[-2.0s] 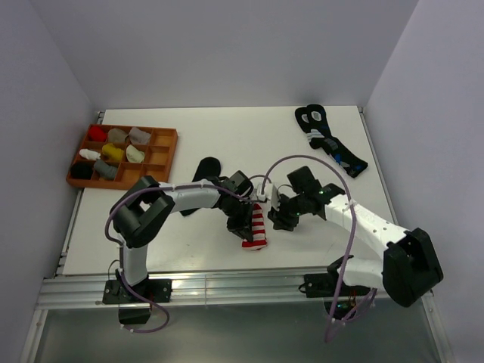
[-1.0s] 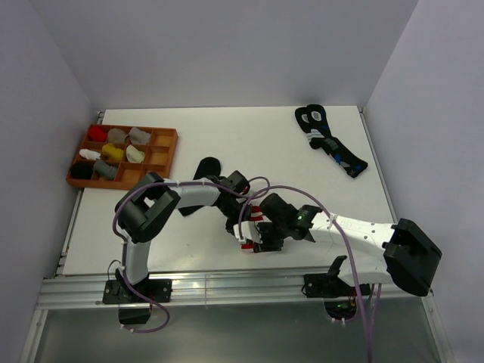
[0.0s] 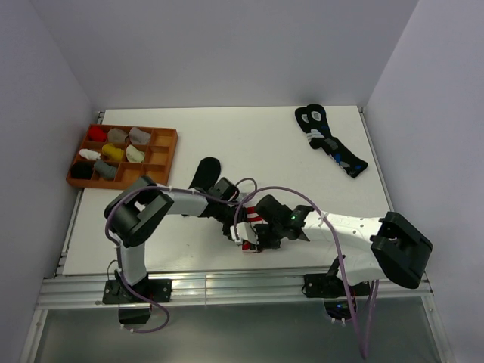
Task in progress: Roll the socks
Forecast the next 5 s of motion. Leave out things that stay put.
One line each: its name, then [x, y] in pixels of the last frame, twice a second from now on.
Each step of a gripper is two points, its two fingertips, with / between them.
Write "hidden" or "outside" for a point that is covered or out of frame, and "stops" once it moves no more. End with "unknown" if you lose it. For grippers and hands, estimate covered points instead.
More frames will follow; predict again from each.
red and white striped sock: [253, 225] [256, 226] [256, 227] [257, 228] [259, 228] [261, 228] [262, 228] stops
robot's left gripper: [250, 245]/[253, 243] [254, 240]/[256, 238] [251, 237]/[254, 236] [249, 234]/[254, 234] [253, 232]/[260, 236] [256, 231]/[264, 238] [258, 235]/[264, 241] [266, 239]/[266, 239] stops
robot's right gripper: [259, 248]/[258, 244] [265, 244]/[264, 242] [267, 242]/[267, 241] [268, 242]/[268, 241] [267, 242]/[268, 241] [268, 242]/[268, 241] [268, 242]/[268, 241] [270, 244]/[272, 241] [272, 230]/[274, 224] [282, 228]/[284, 218] [282, 242]/[281, 230]

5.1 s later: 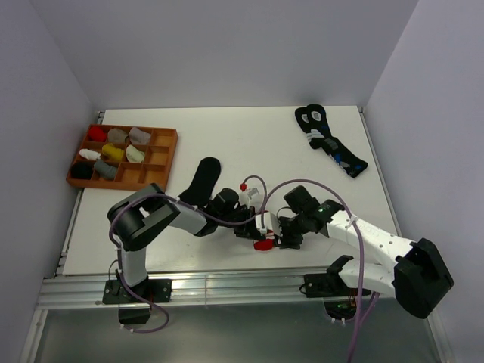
robot's left gripper: [264, 239]/[264, 239] [264, 239]/[264, 239] [264, 239]/[264, 239] [256, 237]/[259, 237] [246, 233]/[251, 233] [244, 232]/[251, 234] [254, 223]/[262, 228] [257, 230]/[263, 235] [259, 234]/[265, 239] [264, 239]/[265, 239] [267, 240]/[267, 240]
robot's right gripper: [280, 247]/[278, 235] [274, 248]/[272, 236] [271, 245]/[270, 240] [268, 242]/[268, 239] [268, 242]/[268, 240] [268, 240]/[268, 239] [268, 240]/[268, 238] [268, 240]/[268, 239] [269, 241]/[270, 239] [270, 241]/[271, 240] [272, 242]/[274, 238]

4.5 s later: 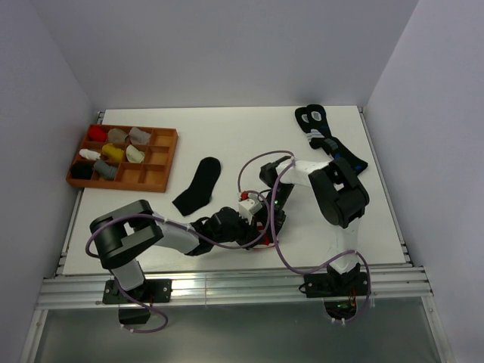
red and white striped sock: [263, 231] [265, 232] [267, 234] [264, 234] [261, 235] [260, 235] [258, 236] stops
robot's left gripper: [264, 239]/[265, 239] [267, 240]/[267, 240] [267, 242]/[267, 242] [262, 240]/[262, 240] [261, 240]/[261, 240] [259, 240]/[259, 240] [258, 241]/[258, 241] [254, 241]/[254, 241] [253, 240]/[254, 240] [250, 236]/[253, 235] [240, 231]/[244, 231]
robot's right gripper: [270, 241]/[271, 240] [272, 242]/[274, 237] [275, 223]/[277, 216] [284, 233]/[284, 222] [274, 249]/[271, 236] [270, 250]/[267, 238] [266, 245]/[265, 239] [262, 245]/[261, 241] stops

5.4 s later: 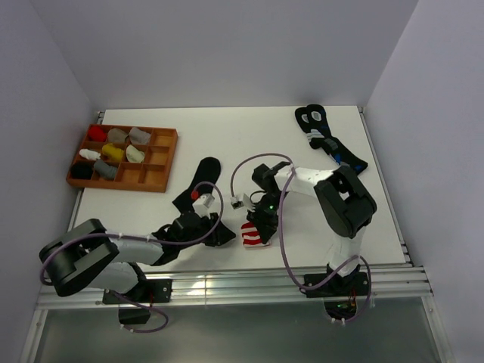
robot's left gripper: [231, 234]/[235, 234] [243, 226]/[250, 229] [246, 228]/[252, 232] [249, 230]/[256, 235] [250, 231]/[258, 237] [254, 234]/[259, 238] [259, 236]/[262, 238] [261, 236]/[264, 237] [260, 235]/[263, 236] [257, 235]/[259, 235] [256, 235]/[258, 235]
robot's right gripper: [264, 242]/[264, 239] [264, 241]/[264, 239] [264, 241]/[264, 239] [265, 241]/[265, 239] [265, 241]/[265, 239] [265, 241]/[266, 239] [267, 242]/[268, 240] [270, 238]/[272, 233] [279, 226]/[281, 220] [283, 227]/[284, 217] [274, 241]/[272, 230]

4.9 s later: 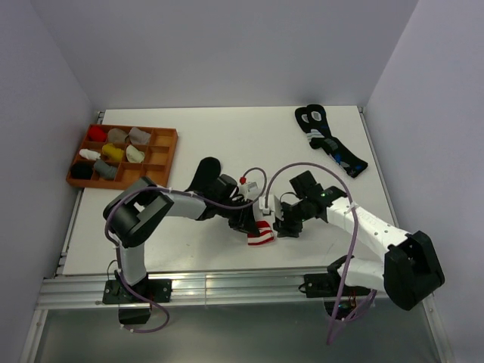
red and white striped sock: [260, 234] [259, 234] [258, 234] [256, 234] [255, 233] [257, 232] [259, 233] [259, 233] [263, 233] [266, 230] [270, 228]
robot's left gripper: [257, 235]/[258, 235] [256, 236]/[258, 236] [255, 236]/[257, 236] [253, 236]/[255, 235] [240, 228]/[244, 227] [237, 222]/[243, 223] [246, 217]/[254, 221] [253, 228]/[259, 232] [260, 229]/[260, 229] [264, 226]/[264, 226] [267, 222]/[267, 222]
robot's right gripper: [277, 236]/[277, 224] [269, 243]/[267, 231] [266, 243]/[264, 232] [263, 240]/[263, 235] [264, 237]/[263, 233] [265, 236]/[265, 233] [267, 237]/[267, 234] [267, 237]/[267, 234] [269, 237]/[270, 234] [272, 234]/[275, 228] [273, 235]/[280, 223]

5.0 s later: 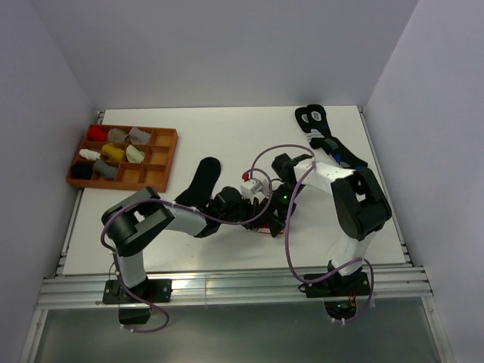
red and white striped sock: [270, 228] [271, 227] [272, 227] [273, 228] [272, 228] [269, 223] [265, 215] [262, 208] [262, 207] [264, 205] [265, 203]
robot's left gripper: [268, 222]/[268, 222] [268, 223]/[268, 223] [268, 223]/[268, 223] [269, 222]/[269, 222] [253, 220]/[259, 221] [248, 225]/[256, 222] [255, 219]/[262, 213] [257, 216]/[263, 208] [254, 210]/[260, 202] [256, 204]/[260, 197] [259, 200]/[262, 195]
robot's right gripper: [273, 235]/[280, 222] [273, 221]/[281, 210] [275, 228]/[280, 219] [276, 228]/[277, 227] [275, 228]/[275, 227] [273, 224]/[274, 223] [266, 214]/[268, 214] [265, 208]/[266, 208] [265, 208]/[266, 208] [265, 205]/[266, 205] [265, 204]/[266, 203]

